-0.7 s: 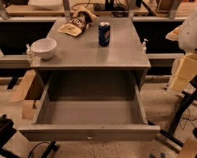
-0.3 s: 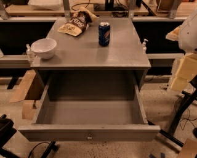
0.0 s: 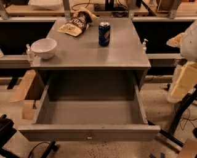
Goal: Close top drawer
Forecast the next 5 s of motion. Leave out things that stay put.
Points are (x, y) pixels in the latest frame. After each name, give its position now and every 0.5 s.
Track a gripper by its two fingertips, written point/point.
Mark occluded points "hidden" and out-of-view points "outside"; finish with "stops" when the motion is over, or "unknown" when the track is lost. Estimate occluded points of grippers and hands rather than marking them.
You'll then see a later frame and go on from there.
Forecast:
gray top drawer: (91, 107) (91, 107) (91, 107) (91, 107) (91, 107) (91, 107) (91, 107) (91, 107) (91, 107) (91, 100) (92, 95)
robot gripper with yellow fingers: (167, 43)/(171, 100) (166, 67)/(164, 127) (156, 95)/(152, 140) (146, 119)/(142, 143) (141, 131)/(141, 135) (137, 137)/(137, 141) (126, 148)/(126, 152) (117, 152)/(117, 155) (110, 143)/(111, 148) (109, 136)/(109, 139) (107, 127)/(107, 130)

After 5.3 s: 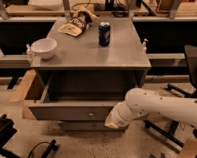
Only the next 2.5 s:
gray top drawer: (92, 92) (92, 87) (92, 84) (92, 82) (93, 78) (93, 75)
robot gripper with yellow fingers: (106, 122)/(105, 125) (106, 115)/(106, 118) (107, 112)/(106, 114) (107, 110)/(107, 112) (108, 104)/(107, 106) (108, 98)/(107, 101)

